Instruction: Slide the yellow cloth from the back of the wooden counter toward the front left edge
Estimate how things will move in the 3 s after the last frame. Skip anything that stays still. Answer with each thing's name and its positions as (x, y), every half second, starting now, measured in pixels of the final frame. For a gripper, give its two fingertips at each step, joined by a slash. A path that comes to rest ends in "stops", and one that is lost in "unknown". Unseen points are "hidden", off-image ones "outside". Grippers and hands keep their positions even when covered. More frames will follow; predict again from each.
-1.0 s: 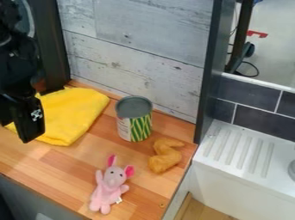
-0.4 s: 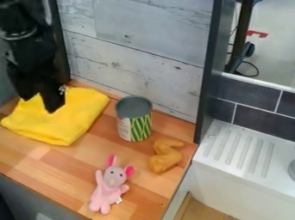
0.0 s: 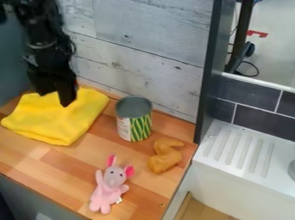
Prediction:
yellow cloth: (56, 115) (56, 115) (53, 117) (45, 128) (38, 138) (36, 147) (36, 154)
robot gripper: (42, 95)/(65, 106) (47, 105)/(68, 113) (45, 114)/(65, 121) (36, 126)/(56, 134) (28, 136)/(48, 145) (25, 145)/(46, 154) (23, 152)/(46, 160)

